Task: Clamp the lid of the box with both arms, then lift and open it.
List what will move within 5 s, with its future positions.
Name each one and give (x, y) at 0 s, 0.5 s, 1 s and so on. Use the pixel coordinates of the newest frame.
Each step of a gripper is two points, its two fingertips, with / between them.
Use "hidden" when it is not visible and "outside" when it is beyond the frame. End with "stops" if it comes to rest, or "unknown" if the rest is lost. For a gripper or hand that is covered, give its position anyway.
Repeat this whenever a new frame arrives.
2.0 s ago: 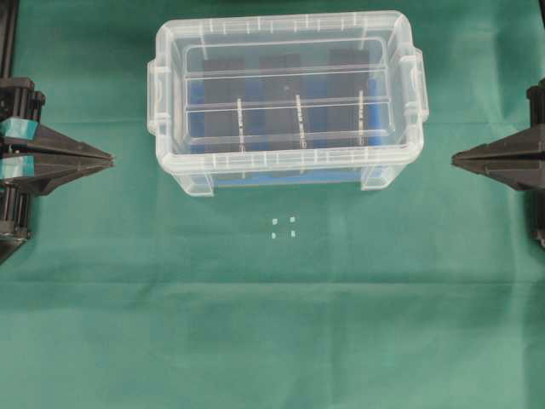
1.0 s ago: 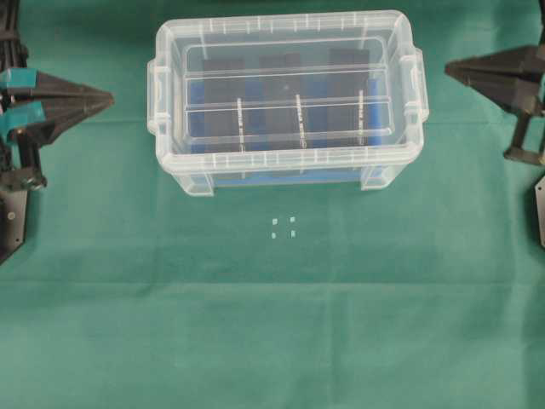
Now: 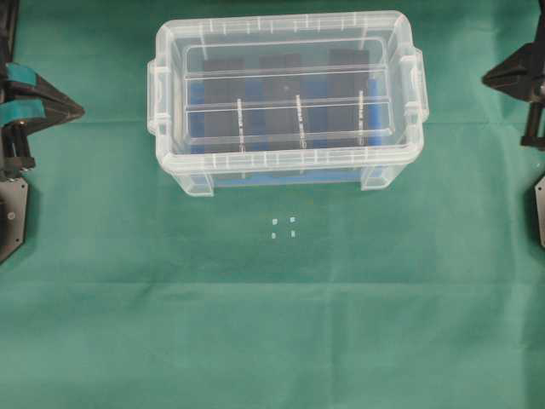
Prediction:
robot's left gripper: (79, 111)/(79, 112) (84, 117)/(84, 118) (99, 130)/(99, 131) (101, 132)/(102, 133) (97, 135)/(97, 136) (97, 136)/(97, 137) (137, 129)/(137, 130) (157, 124)/(157, 124) stops
robot's right gripper: (491, 77)/(491, 75) (496, 82)/(496, 80) (464, 96)/(465, 93) (462, 98)/(462, 96) (462, 98)/(463, 95) (462, 98)/(463, 96) (444, 94)/(444, 91) (417, 97)/(418, 94) (413, 95)/(414, 92) stops

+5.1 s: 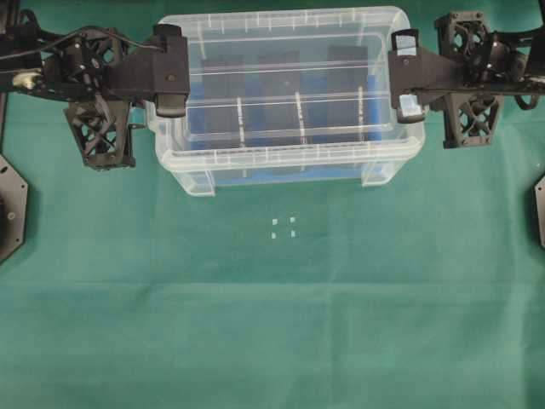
clear plastic lid: (288, 87) (287, 82) (287, 78) (287, 118) (286, 158) (285, 206) (280, 242) (276, 260) (278, 266) (281, 274) (284, 280)
robot's left gripper: (156, 120)/(156, 121) (150, 120)/(150, 121) (147, 115)/(147, 116) (146, 140)/(146, 141) (143, 189)/(143, 190) (138, 231)/(137, 232) (129, 267)/(129, 268) (125, 281)/(125, 282) (129, 285)/(129, 286) (137, 295)/(137, 296) (155, 300)/(155, 301)
robot's right gripper: (415, 93)/(416, 90) (423, 79)/(423, 77) (426, 79)/(426, 76) (425, 105)/(425, 102) (424, 158)/(424, 155) (430, 213)/(430, 210) (423, 254)/(423, 251) (421, 266)/(421, 263) (425, 274)/(425, 271) (418, 281)/(418, 278) (415, 283)/(415, 281)

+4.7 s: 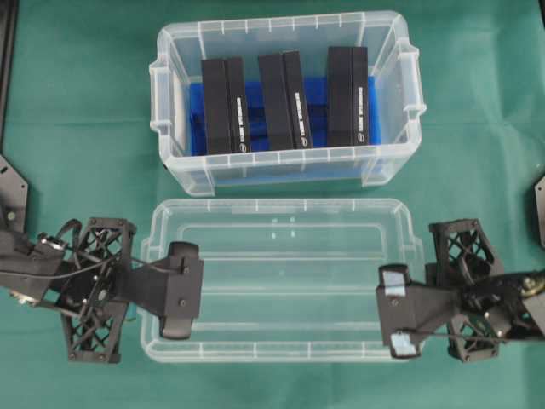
robot's left gripper: (144, 298)/(144, 299) (162, 303)/(162, 303) (162, 302)/(162, 303) (118, 308)/(118, 309) (116, 312)/(116, 313) (112, 342)/(112, 343) (133, 315)/(133, 316) (163, 224)/(163, 225) (154, 129)/(154, 130) (154, 126)/(154, 127) (118, 133)/(118, 134)
robot's right gripper: (417, 283)/(417, 280) (415, 284)/(415, 282) (410, 288)/(410, 285) (448, 274)/(448, 271) (452, 270)/(452, 268) (443, 311)/(442, 309) (431, 305)/(430, 302) (423, 168)/(423, 165) (425, 83)/(426, 80) (419, 73)/(420, 70) (446, 68)/(447, 65)

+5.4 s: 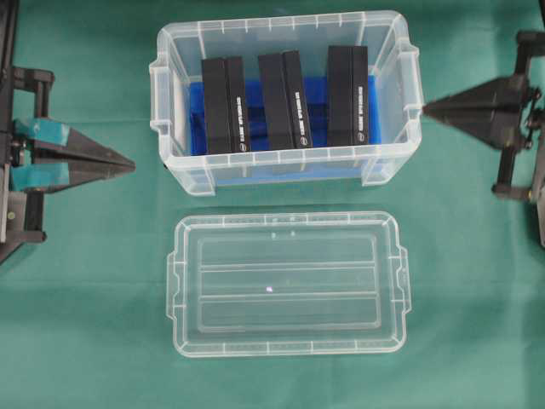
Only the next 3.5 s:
robot's right gripper: (433, 113)/(434, 110) (430, 128)/(431, 125) (430, 128)/(430, 124) (430, 128)/(430, 125) (429, 128)/(430, 125) stops

